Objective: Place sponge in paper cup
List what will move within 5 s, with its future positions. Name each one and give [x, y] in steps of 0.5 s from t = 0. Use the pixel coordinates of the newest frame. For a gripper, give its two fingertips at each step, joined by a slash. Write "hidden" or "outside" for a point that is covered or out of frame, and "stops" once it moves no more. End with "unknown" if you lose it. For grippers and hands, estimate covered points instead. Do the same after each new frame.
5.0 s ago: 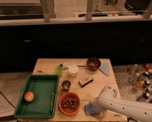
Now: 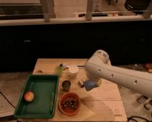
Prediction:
blue sponge: [91, 85] [91, 83] [91, 81] [91, 79] [90, 77] [90, 75] [90, 72] [90, 70] [90, 68] [90, 66] [90, 64]
robot's right gripper: [92, 82]/[91, 81] [92, 78]/[91, 77] [91, 75]/[91, 74] [91, 72]/[90, 71] [91, 68]/[90, 68] [91, 65]/[90, 65] [91, 63]/[90, 63] [91, 63]/[90, 62] [91, 62]/[90, 62] stops

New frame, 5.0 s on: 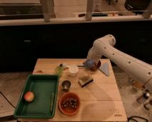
blue sponge: [90, 64] [89, 64] [88, 64] [87, 64] [86, 64] [85, 64] [84, 64] [83, 64] [82, 64] [81, 64] [80, 64]
robot's right gripper: [90, 61]/[89, 61] [89, 61]/[88, 60] [88, 60]/[87, 60] [87, 61]/[86, 60] [85, 61]/[84, 61] [84, 61]/[83, 61] [82, 61]/[81, 61] [81, 61]/[80, 61] [80, 61]/[79, 61] [79, 62]/[78, 62] [78, 62]/[78, 62]

